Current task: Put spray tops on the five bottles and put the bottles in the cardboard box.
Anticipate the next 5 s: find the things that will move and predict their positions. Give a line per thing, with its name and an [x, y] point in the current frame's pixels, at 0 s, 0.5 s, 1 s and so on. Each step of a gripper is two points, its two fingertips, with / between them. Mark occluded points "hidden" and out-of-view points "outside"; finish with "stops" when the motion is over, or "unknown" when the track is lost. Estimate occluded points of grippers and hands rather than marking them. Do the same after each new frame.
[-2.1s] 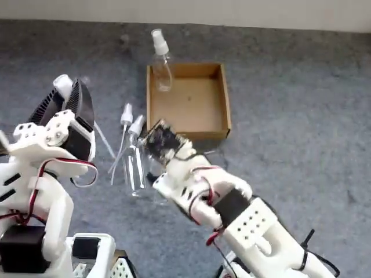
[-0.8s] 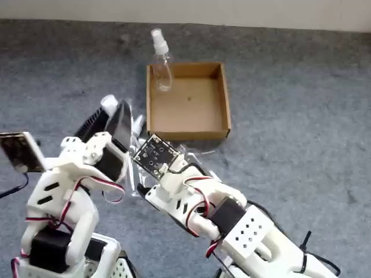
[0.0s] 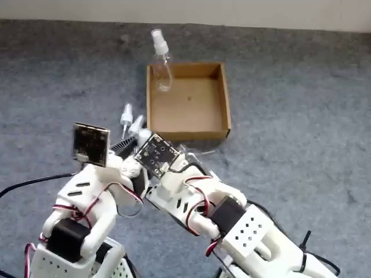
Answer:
clear plastic bottle: [166, 172] [171, 167] [172, 162] [195, 131] [169, 103] [173, 104] [177, 104] [185, 92] [193, 81] [196, 76] [196, 75]
white spray top with tube: [152, 148] [159, 151] [168, 138] [194, 110] [166, 79] [172, 79] [179, 79] [188, 66] [198, 54] [202, 48] [201, 47]
left gripper: [138, 137]/[151, 145] [147, 134]/[166, 138] [141, 132]/[176, 142] [119, 125]/[154, 131] [138, 138]/[175, 158] [136, 136]/[175, 154] [133, 134]/[175, 149] [121, 133]/[150, 141] [109, 131]/[126, 133] [104, 131]/[116, 130] [104, 131]/[116, 130]
right gripper: [143, 184]/[162, 159] [155, 173]/[181, 153] [158, 165]/[185, 148] [177, 125]/[208, 116] [149, 100]/[179, 89] [155, 96]/[185, 87] [161, 92]/[190, 85] [172, 78]/[199, 73] [183, 64]/[207, 61] [188, 58]/[210, 56] [188, 57]/[210, 55]

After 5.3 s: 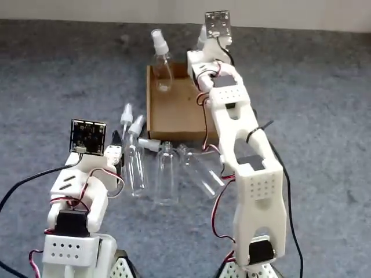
white spray top with tube: [201, 46] hidden hidden hidden hidden hidden hidden [198, 59] hidden hidden hidden
right gripper: [188, 57]/[209, 55] [187, 59]/[209, 57] [186, 62]/[210, 58] [186, 62]/[215, 56] [186, 60]/[221, 53] [187, 58]/[228, 49] [188, 50]/[232, 41] [190, 40]/[236, 31] [185, 51]/[229, 42] [181, 84]/[220, 73] [179, 142]/[212, 125]

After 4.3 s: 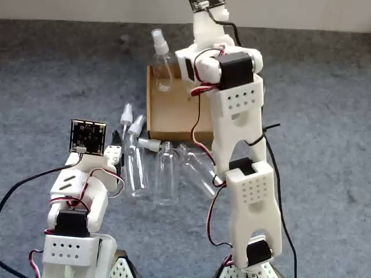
clear plastic bottle: [201, 172] [201, 172] [201, 172] [237, 175] [272, 178] [301, 180] [299, 173] [291, 177] hidden hidden hidden
left gripper: [104, 131]/[116, 130] [105, 132]/[116, 131] [106, 133]/[117, 131] [106, 133]/[117, 131] [106, 133]/[117, 131] [106, 133]/[117, 131] [106, 133]/[117, 131] [106, 133]/[117, 131] [99, 126]/[110, 126] [87, 115]/[100, 118] [108, 106]/[125, 108]
right gripper: [181, 60]/[223, 52] [180, 118]/[215, 104] [179, 177]/[208, 156] [215, 184]/[242, 164] [251, 191]/[276, 171] [280, 195]/[304, 176] [282, 176]/[306, 166] [281, 173]/[303, 168] [271, 174]/[293, 165] [257, 166]/[278, 152] [254, 183]/[275, 166]

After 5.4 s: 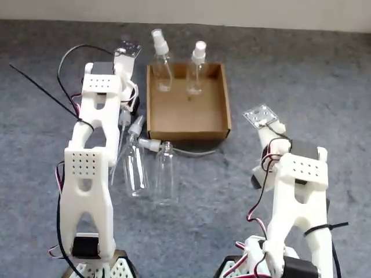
clear plastic bottle: hidden [246, 165] [197, 164] [172, 185] [165, 191] [167, 185] [167, 185] [167, 185] [168, 179] [169, 169] [171, 166]
white spray top with tube: [122, 131] [81, 104] [71, 129] [105, 121] [112, 118] [111, 120] [128, 130] [133, 141] [143, 143] [157, 138] [161, 139]
left gripper: [119, 113]/[132, 115] [80, 86]/[94, 87] [71, 87]/[86, 86] [86, 83]/[106, 78] [87, 90]/[103, 86] [84, 92]/[100, 88] [109, 100]/[125, 98] [113, 114]/[130, 113] [117, 125]/[136, 125] [123, 133]/[147, 134] [118, 126]/[143, 127]
right gripper: [254, 185]/[275, 167] [231, 179]/[250, 158] [179, 172]/[199, 151] [148, 186]/[170, 168] [140, 199]/[162, 175] [144, 193]/[166, 170] [144, 193]/[166, 170] [144, 193]/[166, 170] [147, 184]/[170, 164] [151, 169]/[178, 155] [150, 166]/[178, 151]

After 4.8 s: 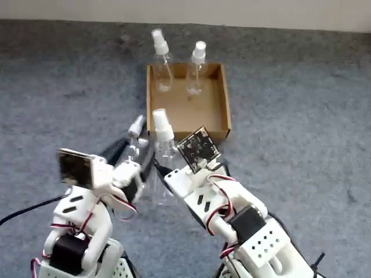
clear plastic bottle: [170, 163] [172, 169] [169, 178] [173, 174] [175, 152] [160, 123] [157, 129] [171, 113] [166, 97] stops
white spray top with tube: [165, 135] [155, 146] [151, 156] [157, 152] [168, 125] [155, 94] [153, 101] [173, 85] [167, 73] stops
left gripper: [128, 137]/[154, 139] [104, 109]/[127, 109] [113, 116]/[134, 116] [122, 124]/[139, 126] [118, 133]/[137, 136] [131, 139]/[159, 154] [134, 136]/[165, 160] [129, 134]/[164, 148] [93, 125]/[100, 126] stops
right gripper: [154, 160]/[183, 149] [145, 173]/[172, 155] [141, 181]/[166, 162] [146, 174]/[172, 156] [156, 147]/[183, 135] [141, 122]/[169, 110] [136, 126]/[166, 115] [152, 104]/[183, 97] [154, 87]/[177, 84] stops

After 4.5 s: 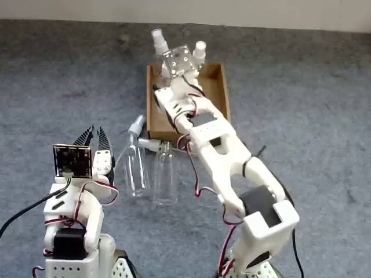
clear plastic bottle: [166, 174] [166, 174] [166, 174] [166, 174] [166, 174] [166, 174] [166, 174] [166, 174] [166, 174] [166, 174] [174, 181]
right gripper: [154, 86]/[177, 83] [153, 86]/[177, 83] [153, 86]/[176, 83] [152, 85]/[180, 81] [152, 85]/[184, 79] [150, 80]/[186, 73] [148, 67]/[186, 60] [145, 80]/[182, 68] [140, 129]/[174, 113] [148, 169]/[180, 154] [152, 180]/[177, 163]

